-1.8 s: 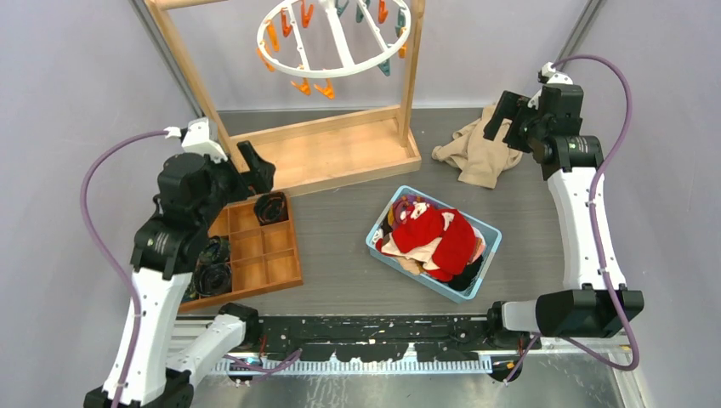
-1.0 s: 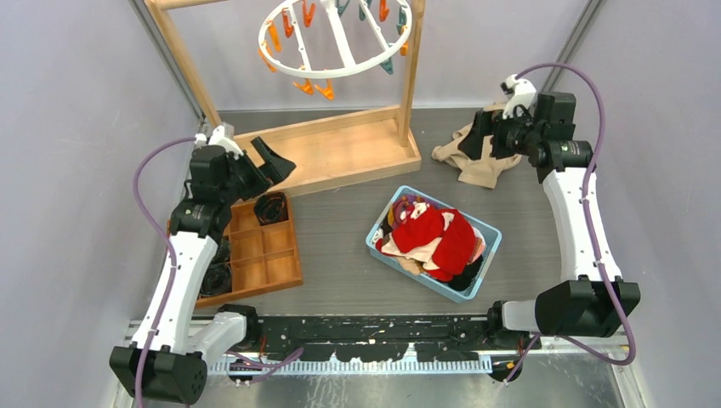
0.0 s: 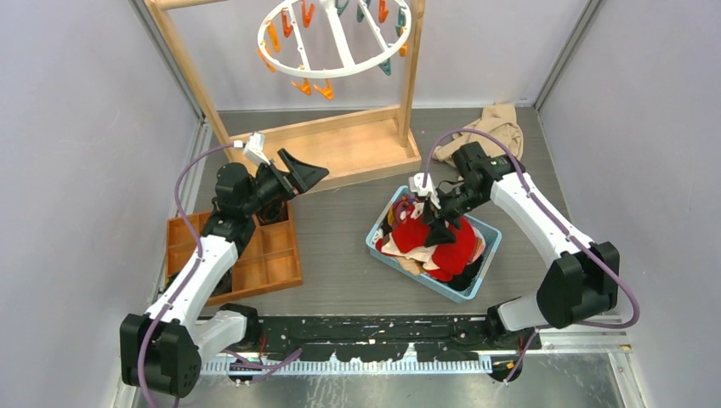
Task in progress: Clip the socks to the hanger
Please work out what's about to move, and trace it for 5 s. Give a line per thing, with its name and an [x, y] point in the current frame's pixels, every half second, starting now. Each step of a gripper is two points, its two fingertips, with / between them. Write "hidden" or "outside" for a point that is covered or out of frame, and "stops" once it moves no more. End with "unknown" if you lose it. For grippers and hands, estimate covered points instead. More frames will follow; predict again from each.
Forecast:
red sock: [418, 230] [418, 230] [418, 230] [418, 230] [418, 229] [415, 226] [407, 206] [390, 156] [386, 149] stops
robot's left gripper: [311, 177]/[327, 169] [309, 181]/[325, 174] [309, 179]/[325, 174] [313, 178]/[327, 173] [315, 176]/[329, 173] [313, 175]/[327, 173] [317, 172]/[330, 171] [327, 165]/[338, 165] [339, 148]/[341, 141] [360, 152]/[360, 148] [350, 163]/[351, 163]
robot's right gripper: [424, 245]/[420, 224] [417, 241]/[413, 221] [416, 237]/[413, 221] [414, 231]/[414, 231] [409, 230]/[411, 205] [412, 229]/[412, 226] [407, 208]/[408, 207] [394, 139]/[395, 138] [388, 120]/[389, 120] [372, 141]/[373, 141] [372, 164]/[377, 154]

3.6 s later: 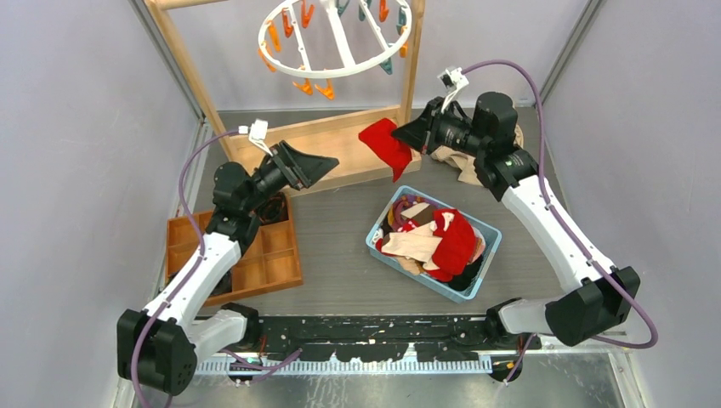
red sock: [386, 147] [386, 149] [385, 152] [384, 154] [383, 157] [382, 159] [382, 162] [381, 164] [380, 167] stops
robot's left gripper: [328, 160]/[337, 159] [344, 150]/[345, 143] [360, 151]/[360, 150] [344, 166]/[345, 166] [331, 194]/[331, 196] [347, 212]/[347, 213] [349, 208]/[349, 209] [324, 190]/[348, 205] [322, 204]/[325, 181] [344, 210]/[341, 179] [352, 202]/[350, 187]
robot's right gripper: [393, 132]/[394, 132] [385, 122]/[385, 122] [371, 142]/[371, 141] [373, 175]/[381, 157] [378, 214]/[380, 181] [363, 220]/[362, 188] [359, 211]/[359, 210] [369, 186]/[369, 186] [371, 172]/[371, 172] [361, 162]/[361, 162] [354, 165]/[354, 165]

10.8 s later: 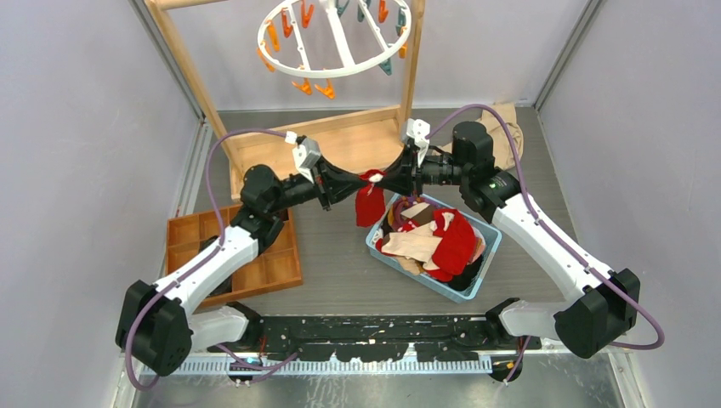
red sock: [370, 201] [365, 199] [361, 197] [357, 196] [352, 194] [348, 193] [344, 191] [339, 190] [335, 188] [331, 186] [327, 185]
robot's left gripper: [366, 180]/[367, 180] [361, 177]/[361, 178] [353, 168]/[354, 169] [351, 164]/[352, 165] [350, 163]/[351, 164] [318, 156]/[337, 167] [326, 161]/[343, 177] [340, 158]/[353, 172] [352, 165]/[352, 166] [344, 169]/[344, 170] [336, 169]/[337, 170]
robot's right gripper: [374, 183]/[375, 179] [370, 194]/[373, 170] [368, 182]/[373, 158] [364, 173]/[366, 162] [365, 167]/[365, 166] [367, 163]/[368, 162] [366, 163]/[367, 161] [362, 160]/[362, 158] [360, 158]/[360, 157] [360, 148]/[367, 135] [361, 138]/[367, 128]

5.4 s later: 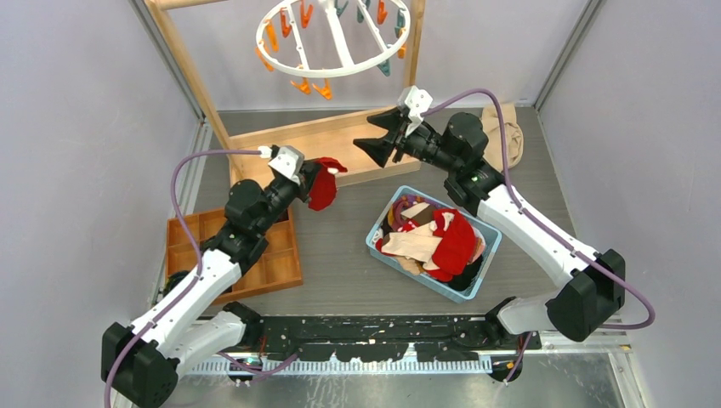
red sock: [323, 184] [324, 184] [325, 185] [326, 186] [328, 187] [329, 187] [330, 188] [333, 189] [338, 189] [342, 190] [347, 191]
robot's left gripper: [320, 160]/[321, 161] [313, 173]/[314, 173] [325, 168]/[326, 168] [330, 172]/[331, 173] [321, 171]/[336, 183] [325, 161]/[336, 170] [328, 162]/[334, 167] [330, 163]/[332, 164] [329, 165]/[330, 165] [334, 167]/[334, 168] [345, 166]/[346, 166]
robot's right gripper: [355, 140]/[367, 119] [348, 164]/[355, 135] [342, 189]/[343, 164] [342, 169]/[342, 168] [343, 162]/[343, 160] [342, 159]/[342, 158] [342, 158]/[342, 157] [342, 159]/[342, 158] [343, 163]/[346, 150] [351, 150]/[353, 145] [346, 154]/[348, 149]

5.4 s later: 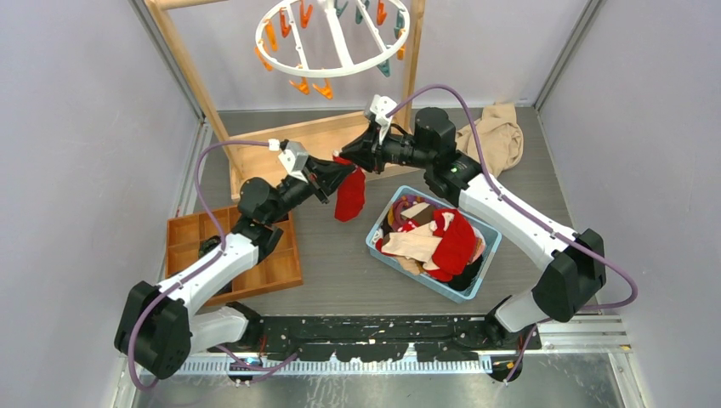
red sock: [350, 192] [350, 190] [350, 188] [349, 187] [349, 185] [348, 183] [348, 182] [348, 180] stops
robot's left gripper: [354, 164]/[355, 164] [343, 163]/[343, 164] [339, 161]/[340, 162] [338, 161]/[339, 162] [340, 166]/[340, 167] [340, 176]/[340, 177] [343, 179]/[344, 181] [340, 175]/[343, 181] [329, 167]/[337, 180] [341, 173]/[348, 186] [352, 181]/[352, 182]
robot's right gripper: [340, 155]/[341, 151] [350, 149]/[354, 140] [348, 150]/[357, 122] [342, 140]/[353, 113] [346, 134]/[358, 113] [359, 174]/[360, 151] [351, 182]/[349, 166] [351, 169]/[351, 168] [364, 175]/[364, 173] stops

